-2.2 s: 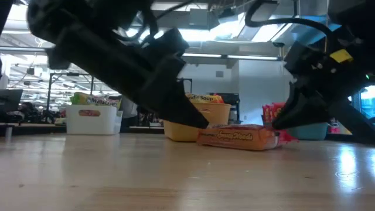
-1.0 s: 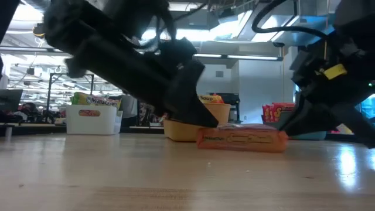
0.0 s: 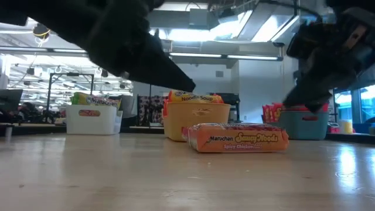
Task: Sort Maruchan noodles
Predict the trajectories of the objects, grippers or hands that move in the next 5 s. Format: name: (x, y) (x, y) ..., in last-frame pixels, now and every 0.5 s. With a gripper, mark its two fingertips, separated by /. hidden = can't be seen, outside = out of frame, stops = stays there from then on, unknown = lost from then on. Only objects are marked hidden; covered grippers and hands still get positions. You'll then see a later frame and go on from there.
red-orange Saucy Noods packet: (237, 138) (237, 138) (234, 133) (228, 128) (225, 124) (227, 123) (225, 121) (228, 122) (230, 115) (231, 107) (230, 93)
left gripper: (195, 87)/(192, 89) (202, 107)/(200, 108) (196, 129)/(194, 130) (193, 130)/(191, 130) (191, 130)/(189, 131) (192, 130)/(190, 131) (191, 130)/(189, 131) (194, 129)/(191, 130) (180, 109)/(177, 111) (161, 85)/(159, 87) (145, 114)/(148, 111)
right gripper: (283, 104)/(287, 106) (272, 108)/(277, 127) (267, 116)/(271, 145) (250, 107)/(255, 142) (239, 102)/(244, 137) (243, 98)/(246, 136) (236, 96)/(242, 133) (232, 102)/(246, 124) (237, 104)/(250, 115) (244, 106)/(255, 107) (244, 97)/(254, 97)

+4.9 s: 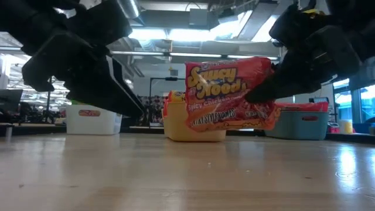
red-orange Saucy Noods packet: (231, 94) (226, 88) (223, 81) (217, 77) (212, 69) (211, 72) (206, 94) (205, 92) (204, 91) (214, 86) (262, 68)
left gripper: (142, 115)/(145, 110) (154, 111)/(158, 111) (155, 110)/(159, 107) (185, 77)/(181, 90) (204, 75)/(191, 90) (205, 81)/(191, 93) (194, 105)/(180, 111) (194, 104)/(181, 111) (195, 102)/(181, 110) (194, 100)/(181, 109) (188, 101)/(181, 109)
right gripper: (245, 98)/(255, 98) (240, 91)/(251, 91) (238, 84)/(249, 85) (235, 81)/(246, 84) (231, 74)/(242, 80) (233, 73)/(244, 80) (243, 56)/(257, 57) (227, 62)/(241, 63) (211, 69)/(225, 68) (207, 72)/(221, 71) (253, 62)/(263, 62)

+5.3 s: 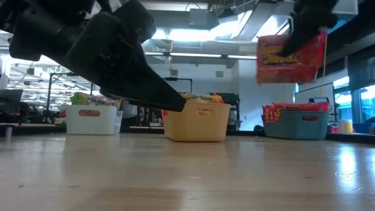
red-orange Saucy Noods packet: (291, 58) (294, 80) (298, 102) (297, 111) (298, 118) stops
left gripper: (185, 102)/(182, 110) (185, 103)/(181, 110) (185, 104)/(181, 111) (186, 104)/(182, 111) (186, 104)/(182, 111) (187, 101)/(183, 109) (167, 65)/(164, 69) (141, 45)/(138, 45) (113, 52)/(111, 55) (107, 46)/(105, 49) (100, 43)/(97, 46)
right gripper: (281, 55)/(288, 56) (286, 77)/(292, 78) (292, 99)/(296, 99) (292, 108)/(296, 108) (296, 118)/(301, 117) (301, 110)/(304, 109) (271, 89)/(274, 90) (259, 62)/(262, 64) (284, 39)/(286, 42) (293, 39)/(295, 42) (289, 52)/(291, 55)

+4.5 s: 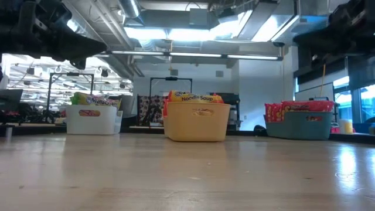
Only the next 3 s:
left gripper: (107, 46)/(105, 49) (100, 43)/(97, 46) (98, 39)/(96, 42) stops
right gripper: (293, 39)/(295, 42) (289, 52)/(291, 55) (288, 56)/(290, 59) stops

